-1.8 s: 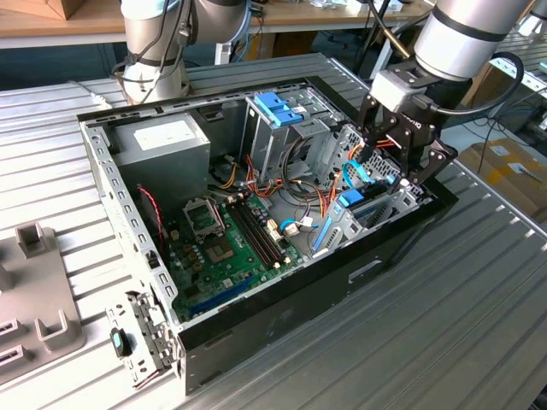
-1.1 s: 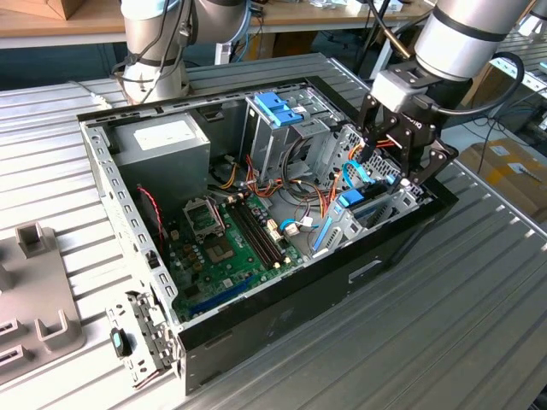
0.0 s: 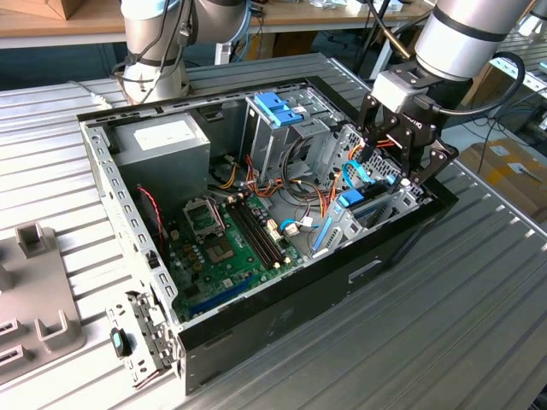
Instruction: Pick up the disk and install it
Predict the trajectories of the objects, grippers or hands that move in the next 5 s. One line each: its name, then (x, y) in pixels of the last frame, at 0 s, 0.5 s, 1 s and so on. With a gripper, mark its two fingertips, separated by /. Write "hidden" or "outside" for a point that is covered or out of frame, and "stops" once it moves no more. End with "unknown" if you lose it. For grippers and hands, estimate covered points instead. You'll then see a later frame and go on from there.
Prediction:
black two-finger gripper: (361, 161)/(390, 194) (361, 161)/(390, 194) (361, 161)/(390, 193) (361, 160)/(391, 191) (361, 160)/(392, 191) (361, 159)/(393, 190) (363, 158)/(395, 189) (366, 157)/(398, 187) (368, 156)/(400, 187) stops

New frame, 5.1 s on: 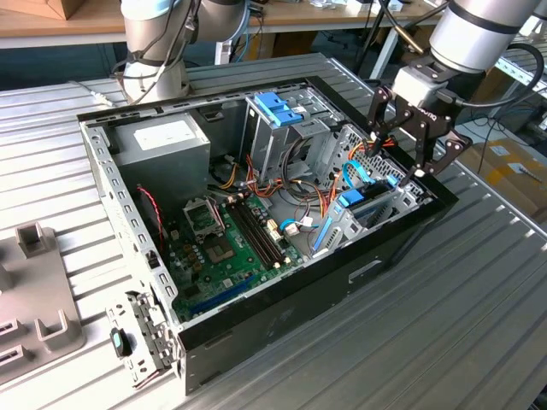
black two-finger gripper: (371, 155)/(401, 186) (371, 155)/(401, 186) (371, 155)/(401, 186) (372, 155)/(402, 185) (370, 155)/(403, 183) (368, 155)/(404, 182) (367, 156)/(405, 180) (367, 157)/(406, 179) (367, 158)/(407, 176) stops

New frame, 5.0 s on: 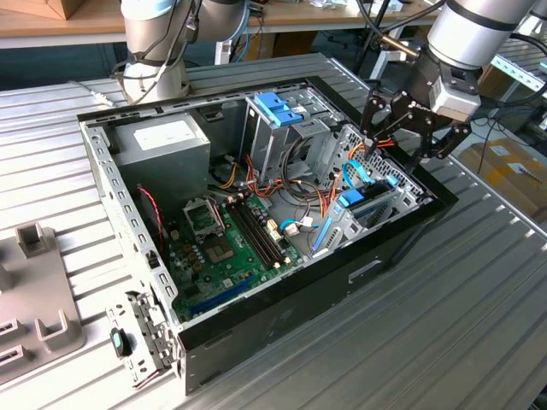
black two-finger gripper: (366, 160)/(408, 173) (366, 161)/(407, 172) (366, 162)/(407, 170) (367, 163)/(406, 168) (368, 165)/(405, 167) (370, 166)/(405, 165) (371, 166)/(404, 164) (372, 164)/(404, 162) (371, 161)/(403, 158) (373, 159)/(401, 156) (378, 158)/(397, 156)

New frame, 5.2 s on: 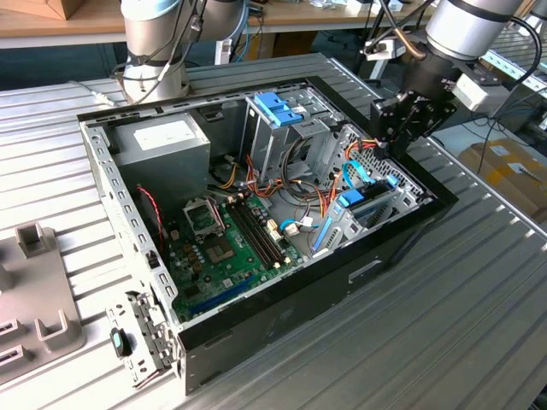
black two-finger gripper: (379, 158)/(396, 156) (381, 158)/(396, 156) (382, 158)/(397, 156) (385, 157)/(399, 155) (388, 155)/(402, 153) (390, 153)/(404, 152) (391, 153)/(405, 151) (391, 152)/(407, 150) (391, 151)/(408, 149) stops

